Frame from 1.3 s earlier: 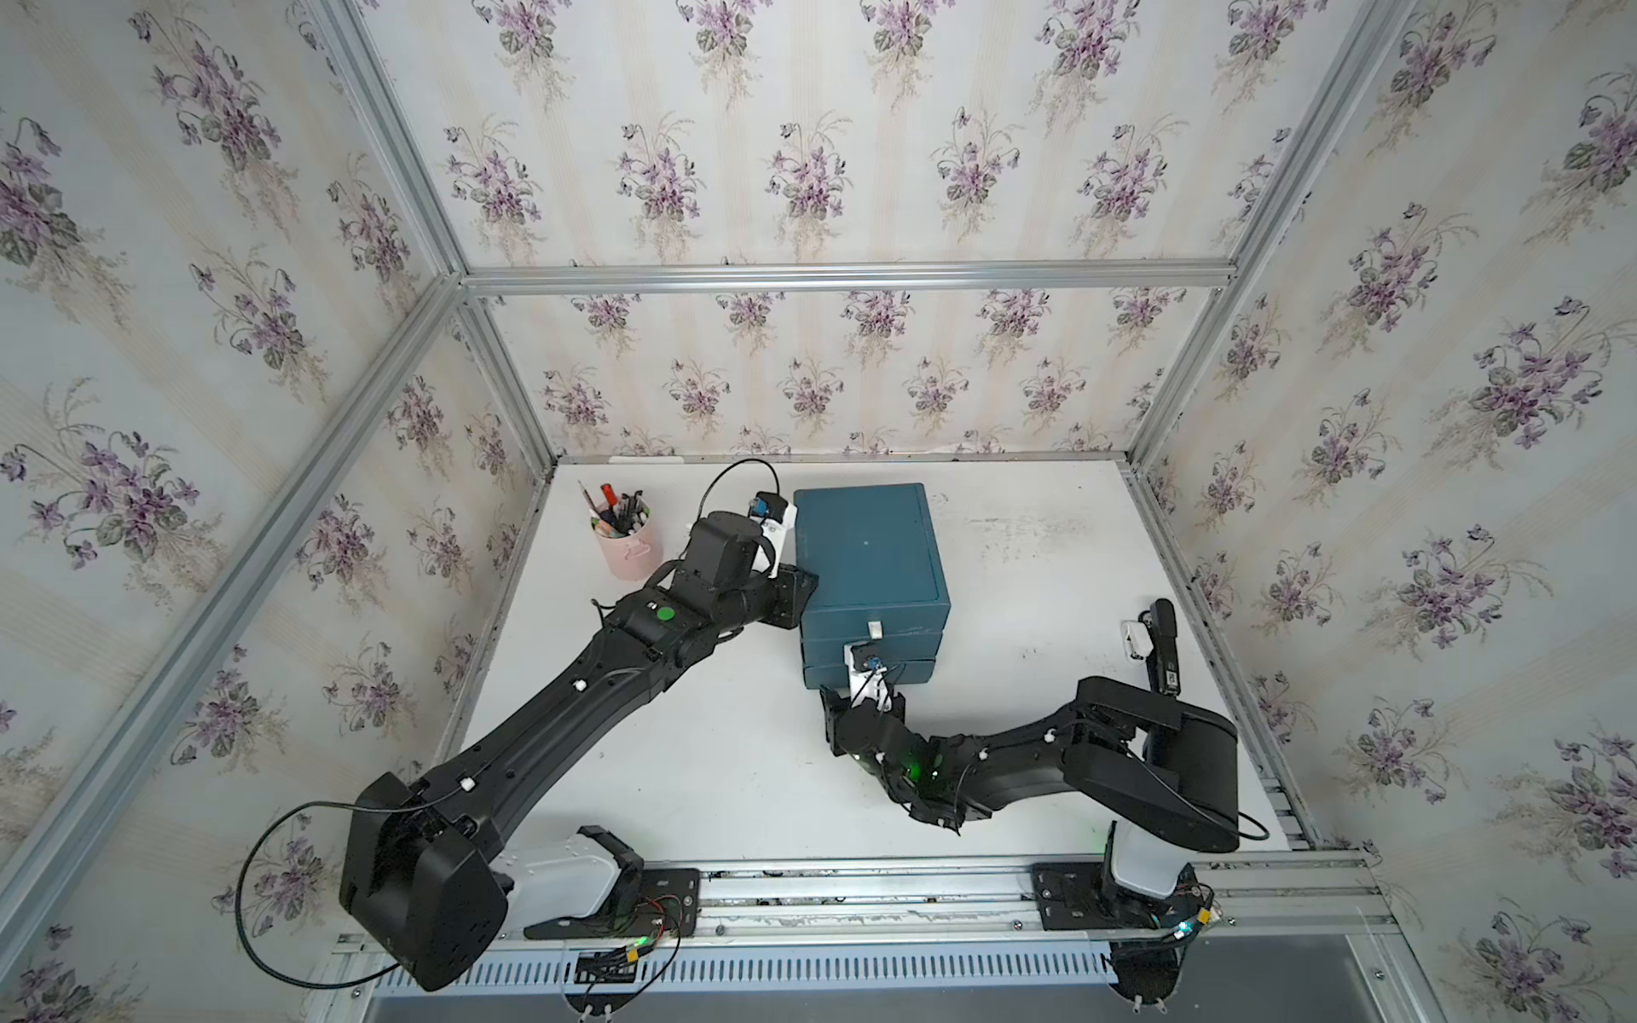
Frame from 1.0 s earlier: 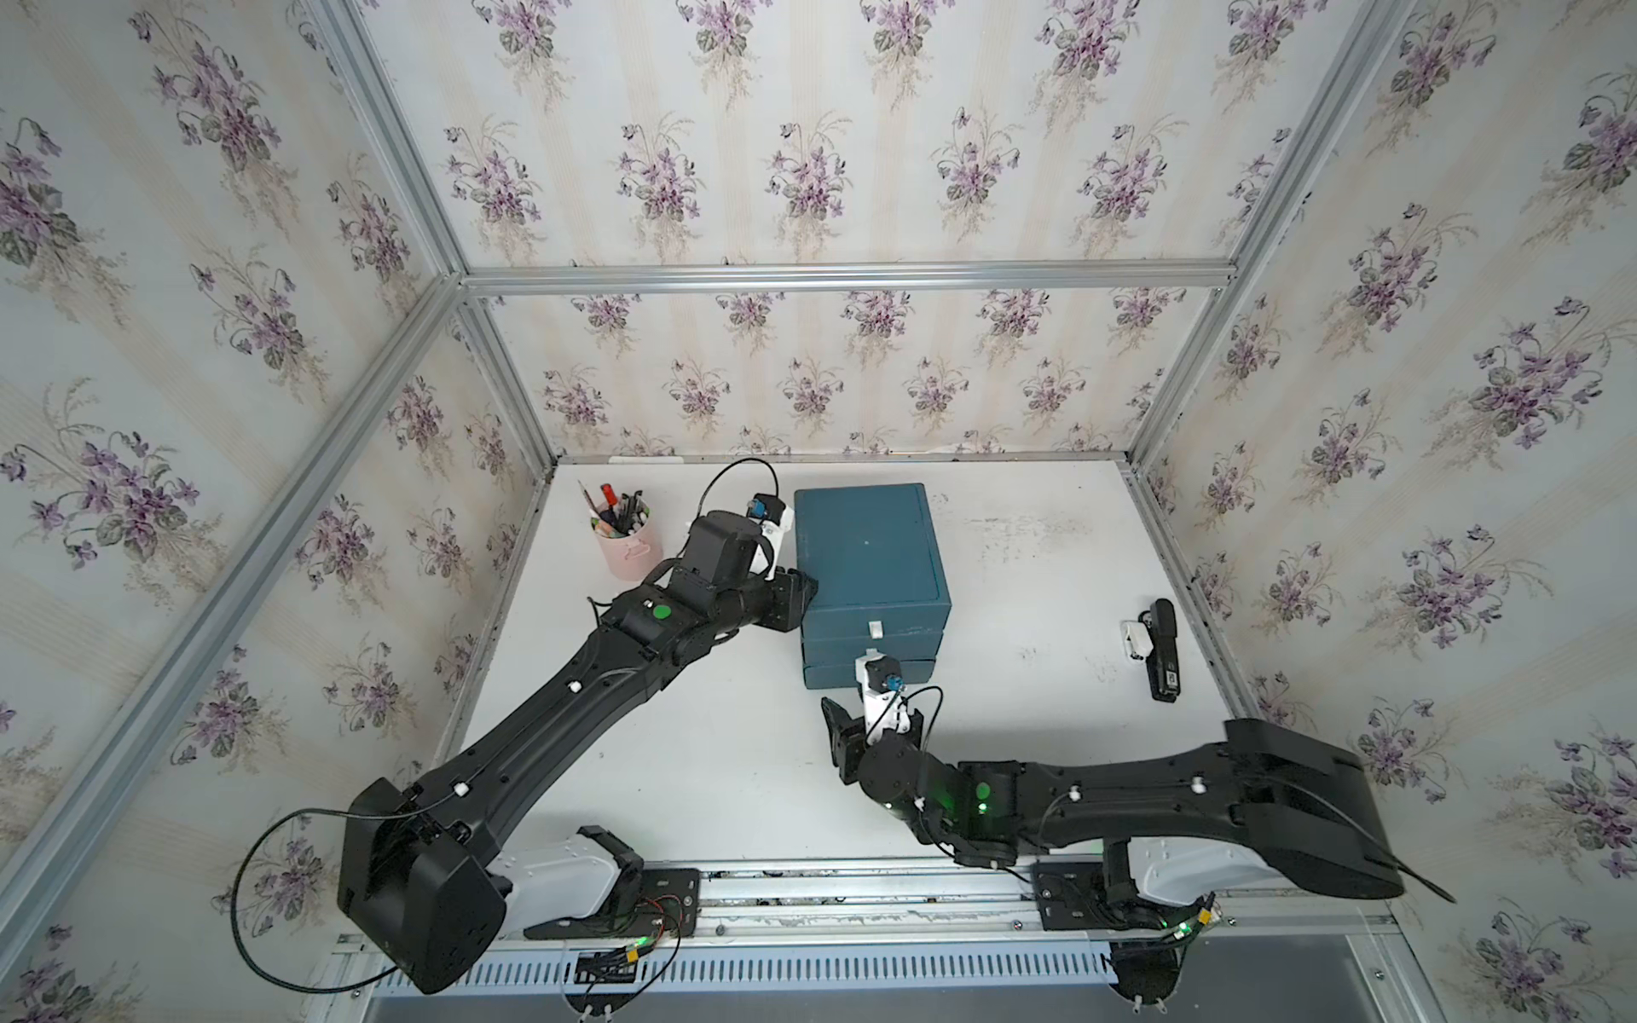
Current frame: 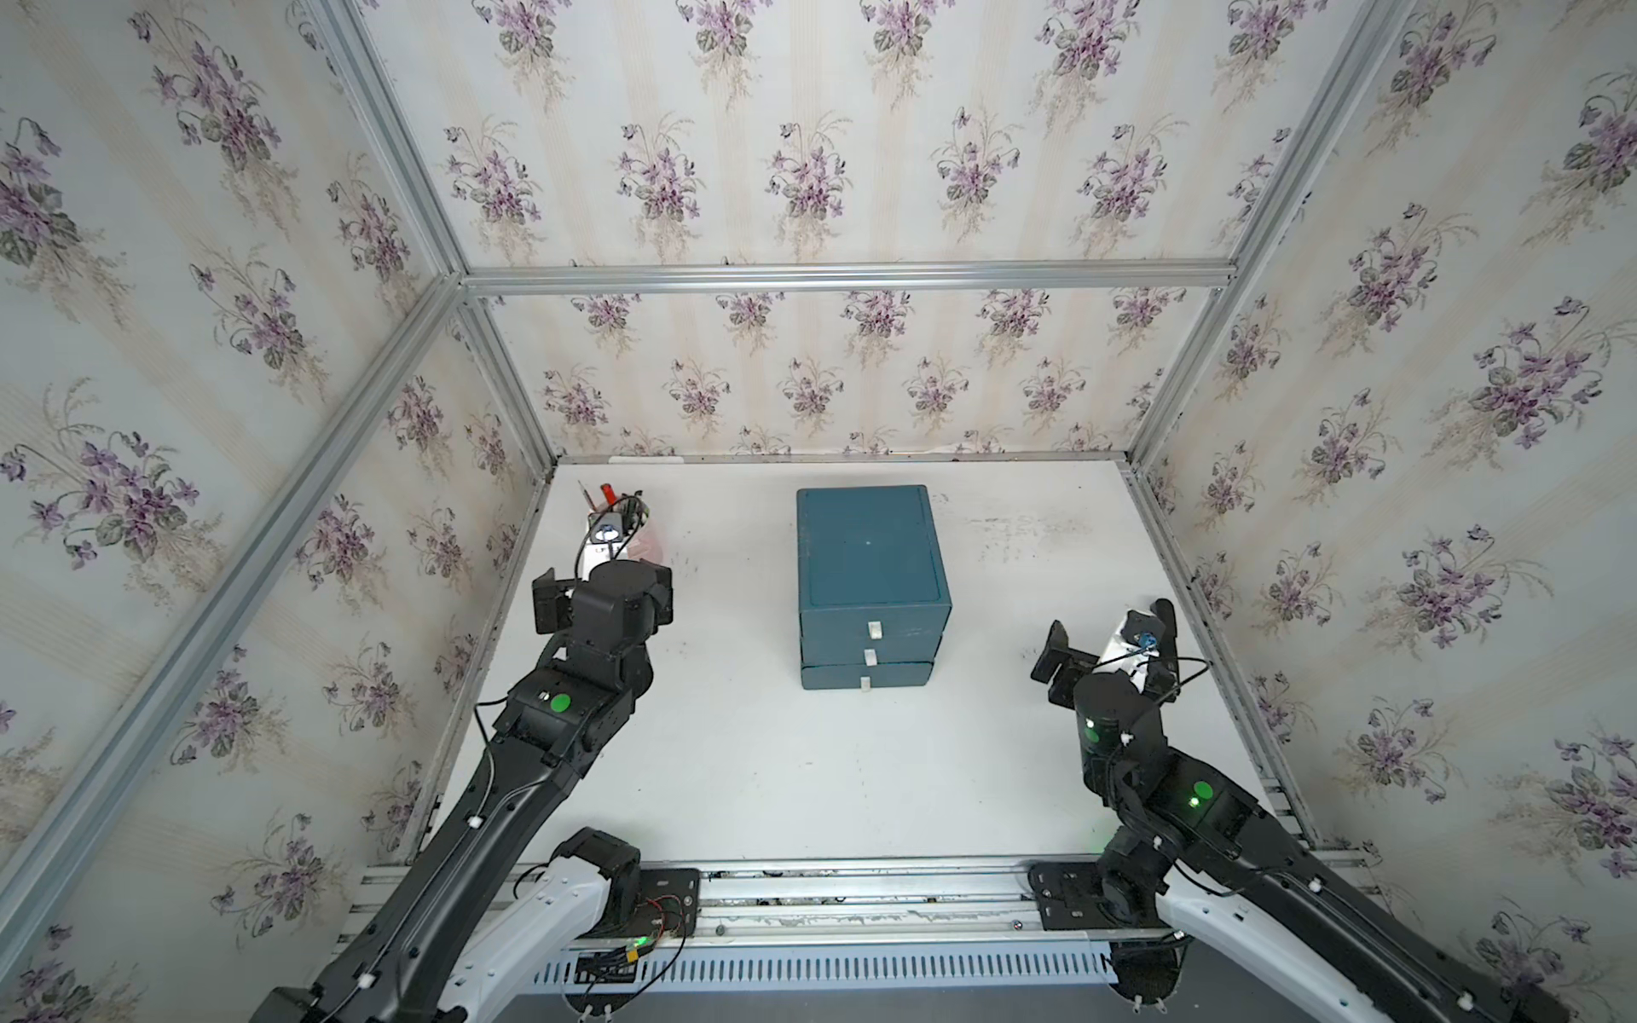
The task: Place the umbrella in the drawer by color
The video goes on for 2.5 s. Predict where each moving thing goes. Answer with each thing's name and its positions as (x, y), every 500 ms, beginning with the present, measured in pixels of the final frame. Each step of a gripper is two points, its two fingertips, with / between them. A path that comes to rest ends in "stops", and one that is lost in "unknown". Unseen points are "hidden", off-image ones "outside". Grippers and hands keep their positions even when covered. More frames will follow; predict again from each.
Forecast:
robot's left gripper: (558, 571)/(639, 563) (551, 628)/(617, 615) (614, 609)/(675, 608) (616, 593)/(679, 593) stops
robot's right gripper: (1053, 625)/(1128, 645) (1088, 615)/(1155, 647) (1059, 590)/(1122, 605) (1044, 583)/(1107, 591) stops

